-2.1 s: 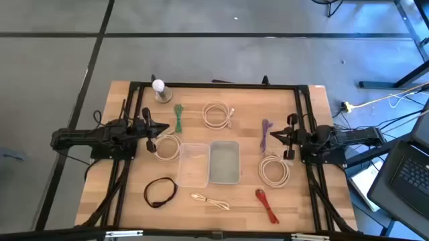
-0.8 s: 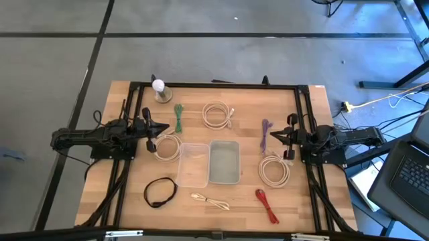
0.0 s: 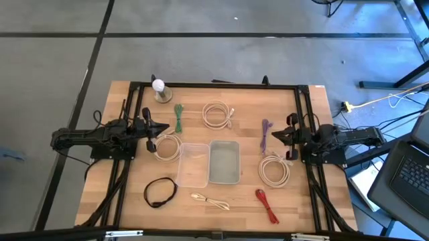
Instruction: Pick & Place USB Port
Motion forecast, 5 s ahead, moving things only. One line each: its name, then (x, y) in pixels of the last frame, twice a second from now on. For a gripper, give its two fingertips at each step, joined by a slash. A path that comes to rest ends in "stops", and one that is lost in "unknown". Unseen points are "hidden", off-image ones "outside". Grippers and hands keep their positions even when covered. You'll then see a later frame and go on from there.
purple cable: (265, 135) (265, 135) (265, 135) (265, 135) (265, 135) (265, 135) (266, 132) (266, 127) (261, 123) (238, 142) (226, 151)
robot's right gripper: (272, 134)/(272, 133) (278, 130)/(278, 129) (283, 129)/(283, 128) (263, 111)/(263, 111) (277, 119)/(278, 119) (268, 132)/(274, 129) (260, 136)/(266, 134) (263, 132)/(267, 130) (261, 120)/(262, 119) (236, 149)/(236, 148) (218, 160)/(218, 160)

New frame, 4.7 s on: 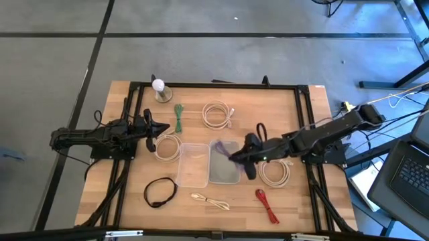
purple cable: (229, 155) (224, 148) (221, 143) hidden hidden (223, 164) stops
robot's left gripper: (170, 126)/(170, 126) (169, 121)/(169, 121) (170, 126)/(170, 126) (170, 129)/(170, 129) (171, 130)/(171, 130) (171, 130)/(171, 130) (171, 130)/(171, 130) (171, 130)/(171, 130) (171, 131)/(171, 131) (174, 134)/(174, 135) (174, 127)/(175, 128)
robot's right gripper: (228, 160)/(228, 159) (206, 152)/(206, 152) (221, 149)/(222, 149) (221, 156)/(222, 156) (222, 162)/(223, 161) (222, 163)/(223, 162) (223, 163)/(224, 163) (222, 163)/(226, 160) (220, 154)/(224, 150) (235, 155)/(237, 152) (273, 140)/(274, 139)

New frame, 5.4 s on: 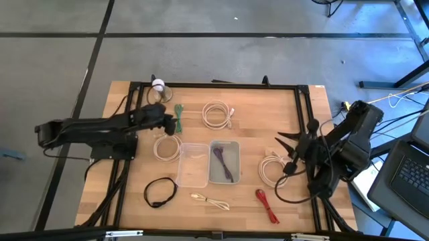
green cable: (178, 118) (178, 118) (178, 118) (178, 118) (182, 113) (189, 112) (202, 131) (210, 142) stops
robot's left gripper: (174, 116)/(178, 120) (176, 117)/(182, 120) (174, 120)/(180, 123) (178, 121)/(182, 123) (182, 124)/(182, 124) (186, 114)/(186, 114) (197, 141)/(197, 141) (212, 146)/(211, 146) stops
robot's right gripper: (275, 139)/(278, 134) (275, 144)/(278, 138) (275, 146)/(278, 140) (274, 147)/(277, 141) (274, 151)/(277, 145) (274, 151)/(276, 145) (260, 144)/(264, 139) (235, 152)/(237, 146) (225, 150)/(226, 143) (214, 150)/(215, 143) (210, 145)/(211, 139)

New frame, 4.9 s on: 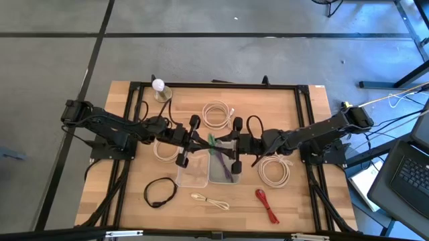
green cable: (212, 144) (214, 142) (222, 136) hidden hidden hidden (225, 159) (225, 159) (225, 159) hidden hidden
robot's left gripper: (212, 146)/(212, 146) (212, 146)/(212, 146) (211, 142)/(209, 149) (205, 131)/(204, 140) (204, 130)/(203, 140) (194, 124)/(194, 133) (182, 115)/(183, 125) (182, 116)/(182, 126) (182, 117)/(183, 126) (183, 119)/(183, 128) (179, 140)/(176, 149)
robot's right gripper: (210, 147)/(211, 140) (210, 143)/(210, 142) (223, 138)/(223, 137) (228, 170)/(228, 170) (224, 152)/(224, 152) (221, 159)/(222, 159) (221, 157)/(221, 157) (222, 157)/(222, 156) (222, 157)/(225, 153) (231, 144)/(233, 140) (250, 154)/(252, 151)

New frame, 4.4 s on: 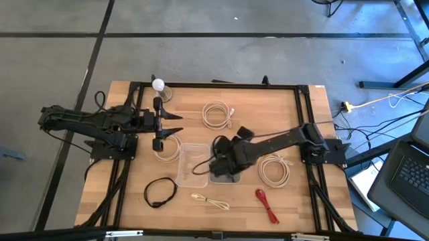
red cable: (267, 206) (267, 206) (267, 206) (267, 206) hidden hidden hidden (264, 202) (250, 183) (237, 165) (226, 148)
robot's left gripper: (183, 118)/(183, 128) (180, 135)/(178, 144) (168, 170)/(166, 177) (166, 180)/(165, 187) (181, 159)/(179, 168) (182, 147)/(181, 157) (182, 147)/(181, 157) (182, 147)/(181, 157) (182, 145)/(181, 155) stops
robot's right gripper: (231, 144)/(233, 139) (246, 152)/(247, 149) (258, 154)/(259, 152) (254, 163)/(255, 161) (241, 204)/(241, 201) (258, 208)/(261, 202) (264, 206)/(272, 198) (266, 207)/(270, 203) (267, 184)/(268, 183) (234, 159)/(235, 158) (223, 149)/(223, 148)

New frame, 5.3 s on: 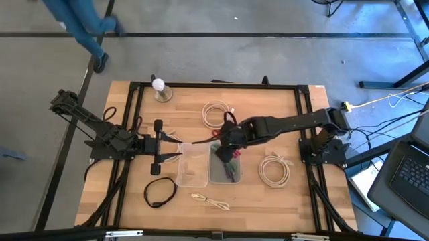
red cable: (226, 143) (223, 152) (221, 160) (223, 160) (224, 161) (224, 162) hidden hidden (224, 162) stops
robot's left gripper: (183, 143)/(182, 153) (183, 141)/(182, 151) (183, 141)/(182, 151) (183, 141)/(182, 151) (183, 141)/(182, 151) (183, 142)/(182, 152) (183, 145)/(182, 155) (181, 159)/(177, 169) (183, 161)/(181, 170) (185, 151)/(184, 161) (185, 152)/(184, 162)
robot's right gripper: (225, 144)/(225, 143) (219, 153)/(220, 152) (218, 160)/(219, 160) (222, 156)/(223, 156) (223, 161)/(224, 161) (221, 161)/(225, 158) (217, 152)/(221, 147) (238, 192)/(239, 185) (241, 217)/(242, 210) (221, 223)/(221, 216) (210, 216)/(210, 209)

